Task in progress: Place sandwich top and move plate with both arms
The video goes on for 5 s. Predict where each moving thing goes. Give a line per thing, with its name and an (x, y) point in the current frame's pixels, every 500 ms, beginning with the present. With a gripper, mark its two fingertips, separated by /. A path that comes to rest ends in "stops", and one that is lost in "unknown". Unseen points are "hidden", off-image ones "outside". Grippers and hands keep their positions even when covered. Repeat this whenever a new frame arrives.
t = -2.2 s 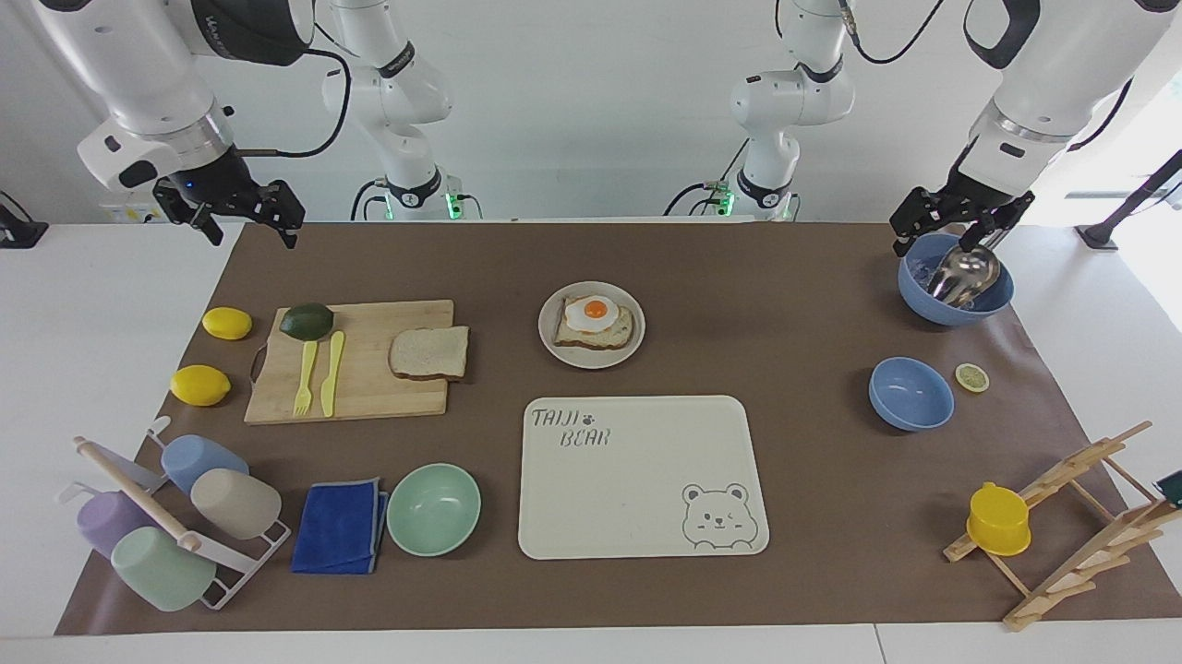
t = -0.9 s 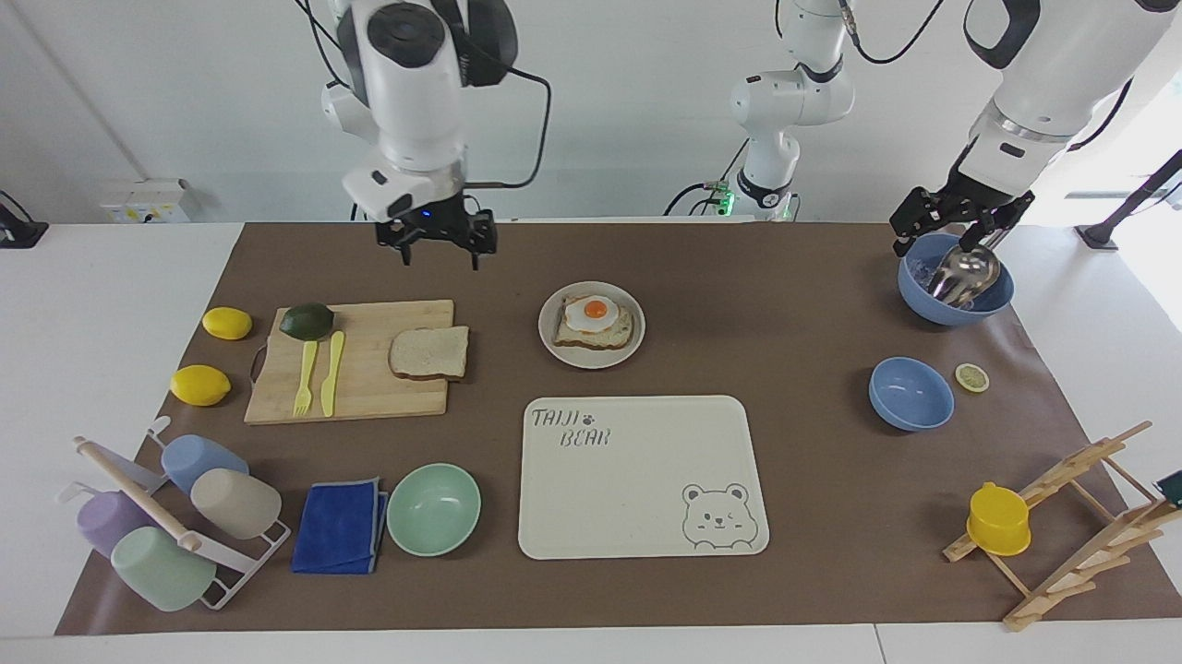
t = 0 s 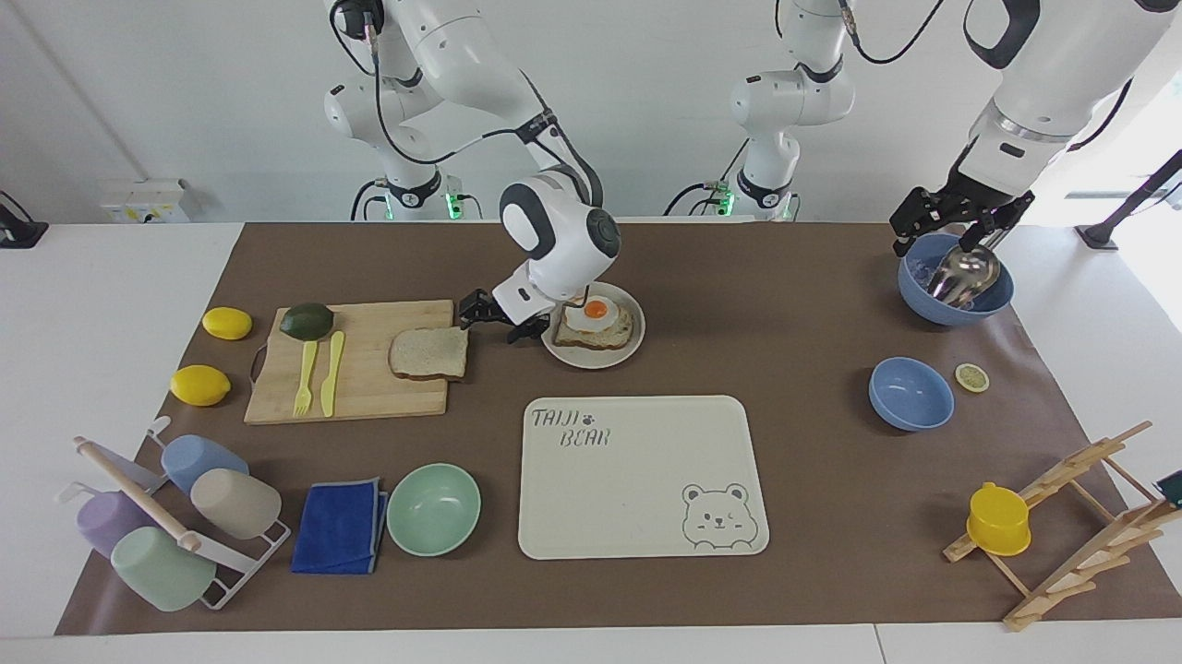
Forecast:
plain bread slice: (428, 352) (428, 352) (417, 354) (498, 327) (583, 300) (582, 307) (591, 318) stops
robot's left gripper: (904, 251)/(967, 245) (904, 251)/(967, 245) (904, 251)/(967, 245) (904, 251)/(967, 245) (904, 251)/(967, 245) (904, 251)/(967, 245) (905, 251)/(968, 245) (894, 252)/(956, 246) (802, 263)/(856, 262) (708, 292)/(752, 293) (659, 308)/(698, 310)
robot's right gripper: (449, 333)/(492, 346) (429, 345)/(472, 359) (438, 349)/(454, 355) (538, 301)/(542, 302) (594, 287)/(597, 287) (594, 288)/(598, 289) (600, 314)/(631, 315) (564, 296)/(618, 303) (373, 253)/(437, 261) (279, 241)/(345, 246) (272, 243)/(338, 249)

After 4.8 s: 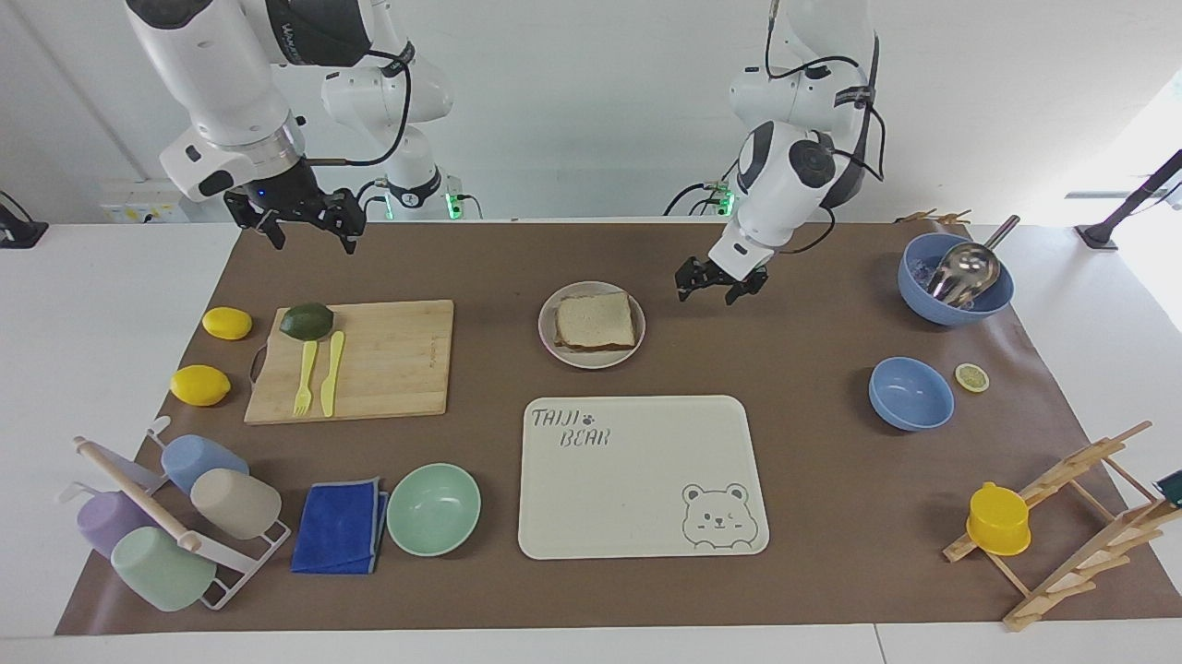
plain bread slice: (595, 321) (595, 321) (595, 321) (595, 321) (596, 324) (600, 328) (618, 335) (656, 382) (672, 433) (676, 472) (678, 474)
round beige plate: (591, 325) (591, 325) (591, 325) (591, 325) (593, 326) (594, 328) (613, 334) (650, 379) (664, 430) (670, 470) (672, 472)
bread slice with fried egg: (593, 323) (593, 323) (593, 323) (593, 323) (594, 324) (596, 328) (613, 332) (650, 377) (666, 428) (670, 467) (672, 468)
robot's left gripper: (674, 302)/(717, 305) (649, 312)/(683, 313) (639, 318)/(667, 318) (633, 320)/(652, 320) (639, 322)/(644, 322) (644, 322)/(645, 322) (669, 328)/(670, 328) (714, 382)/(715, 382) (729, 446)/(730, 446) (727, 454)/(728, 454) (728, 456)/(756, 451)
robot's right gripper: (283, 245)/(349, 250) (255, 232)/(320, 240) (218, 230)/(285, 235) stops

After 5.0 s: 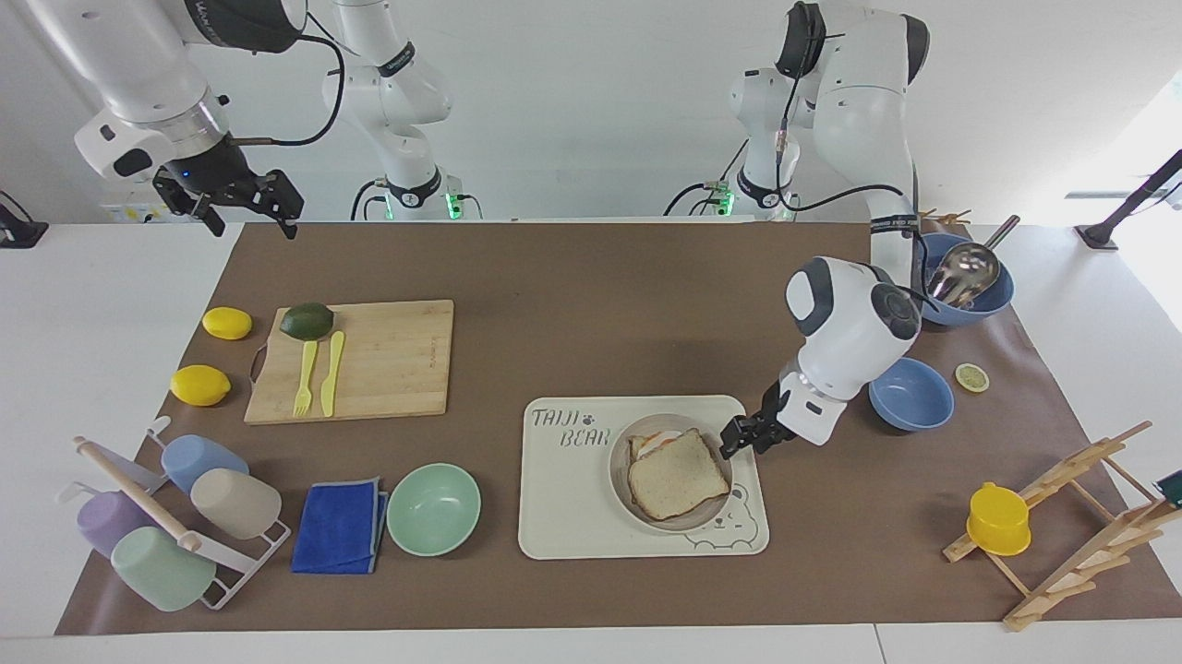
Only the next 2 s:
robot's left gripper: (730, 456)/(760, 450) (824, 393)/(874, 384) (879, 284)/(938, 278) (856, 251)/(913, 245) (864, 242)/(922, 235)

